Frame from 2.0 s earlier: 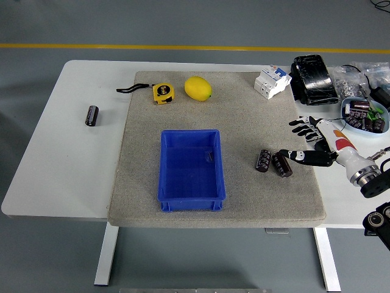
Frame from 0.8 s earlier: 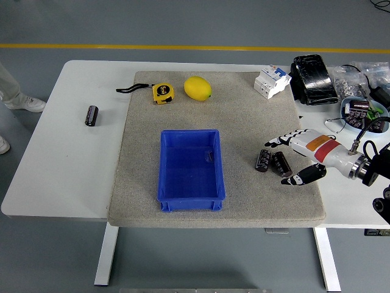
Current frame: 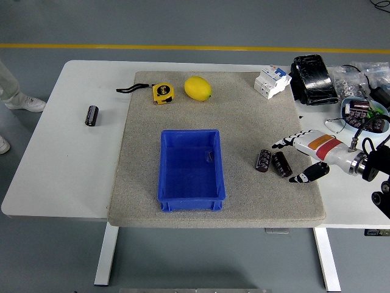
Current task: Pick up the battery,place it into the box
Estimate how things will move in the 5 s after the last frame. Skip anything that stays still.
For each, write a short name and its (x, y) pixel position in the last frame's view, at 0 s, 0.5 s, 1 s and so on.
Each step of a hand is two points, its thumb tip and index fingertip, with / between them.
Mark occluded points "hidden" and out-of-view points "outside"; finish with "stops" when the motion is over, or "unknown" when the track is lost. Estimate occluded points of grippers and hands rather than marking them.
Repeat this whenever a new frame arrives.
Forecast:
dark cylindrical battery: (282, 165) (282, 165) (282, 165) (283, 167) (282, 166) (268, 153) (221, 137) (199, 156) (203, 181) stops
white and black robot hand: (289, 180)/(272, 147) (288, 181)/(274, 150) (287, 180)/(272, 152) (291, 179)/(274, 153) (289, 178)/(273, 152) (273, 167)/(259, 140) (227, 153)/(210, 123) (211, 163)/(186, 131) (229, 159)/(208, 118) (262, 152)/(259, 114) (261, 166)/(260, 132)

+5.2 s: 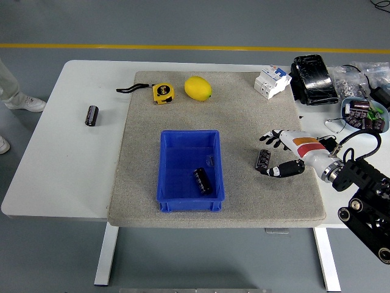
white and black robot hand: (261, 172)/(260, 139) (257, 171)/(257, 140) (252, 171)/(253, 145) (252, 173)/(255, 151) (254, 172)/(258, 152) (258, 169)/(261, 152) (255, 169)/(260, 154) (254, 169)/(259, 153) (256, 167)/(261, 150) (256, 166)/(260, 148) (251, 170)/(252, 147)

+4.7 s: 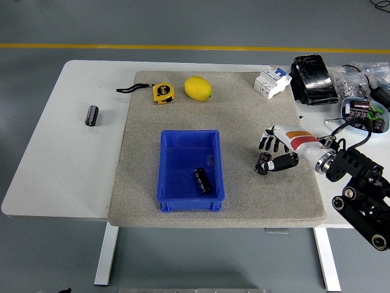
dark cylindrical battery: (203, 181) (203, 181) (203, 181) (203, 181) (203, 181) (203, 181) (203, 181) (203, 181) (194, 187) (199, 181) (198, 183)
dark cylindrical battery: (263, 164) (263, 164) (263, 164) (263, 164) (264, 164) (264, 152) (230, 130) (203, 157) (193, 167) (206, 167) (204, 167)
white and black robot hand: (256, 166)/(260, 148) (248, 173)/(247, 147) (255, 175)/(253, 142) (258, 176)/(259, 151) (260, 175)/(264, 152) (260, 165)/(263, 141) (227, 145)/(226, 118) (203, 170)/(196, 145) (217, 157)/(205, 118) (258, 119)/(258, 78) (319, 106)/(305, 75)

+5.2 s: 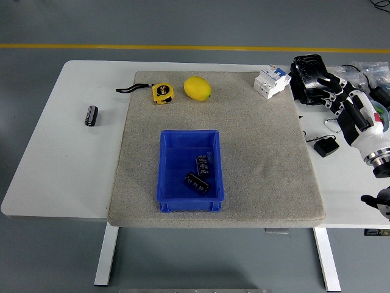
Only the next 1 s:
white and black robot hand: (344, 101)/(324, 74) (352, 85)/(339, 81) (366, 79)/(344, 79)

